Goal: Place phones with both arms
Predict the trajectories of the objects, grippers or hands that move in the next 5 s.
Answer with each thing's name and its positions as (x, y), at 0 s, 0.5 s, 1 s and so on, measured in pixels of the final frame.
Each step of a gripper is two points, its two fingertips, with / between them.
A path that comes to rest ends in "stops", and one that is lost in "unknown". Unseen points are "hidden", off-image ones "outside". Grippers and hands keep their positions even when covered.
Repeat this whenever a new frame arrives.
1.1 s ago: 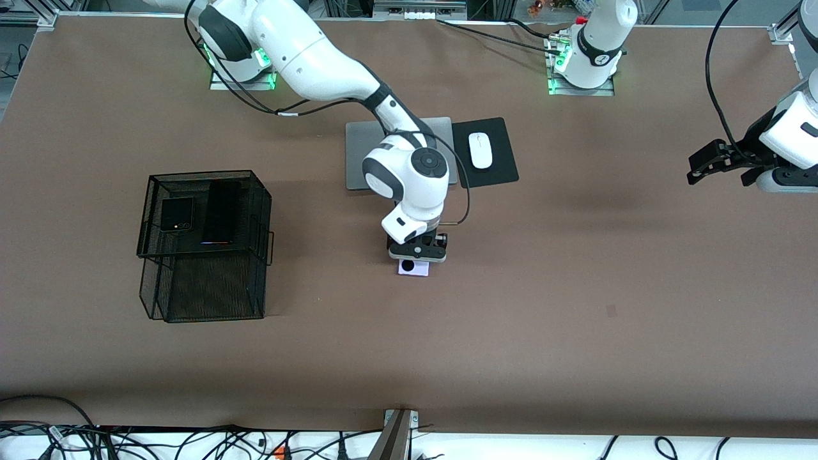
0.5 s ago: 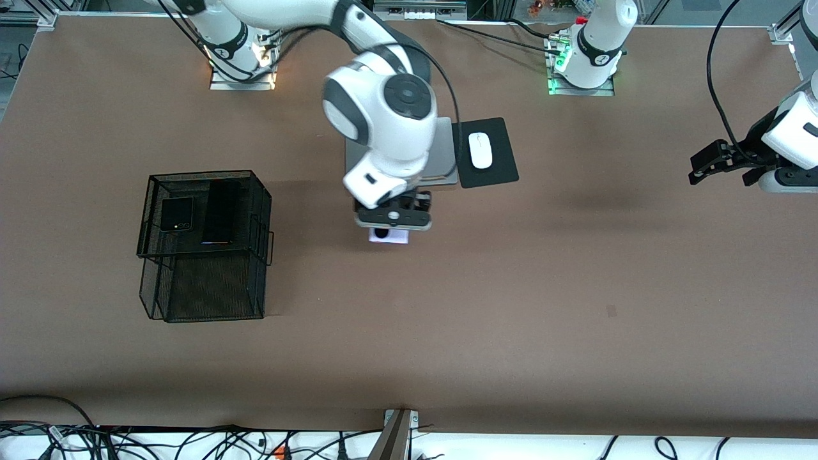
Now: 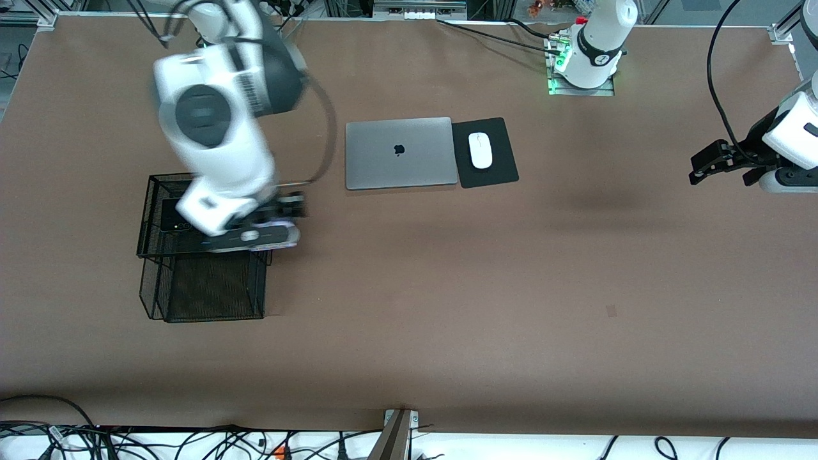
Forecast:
lilac folded flip phone: (270, 229) (229, 260) (191, 290) (197, 288) (204, 287) stops
robot's right gripper: (252, 225)/(292, 222) (144, 255)/(185, 249) (171, 289)/(207, 285) (183, 289)/(215, 287) (186, 284)/(218, 283) (182, 287)/(219, 286) (159, 269)/(199, 267) (101, 217)/(147, 215) (62, 181)/(111, 182) (53, 163)/(102, 168) (48, 155)/(98, 160)

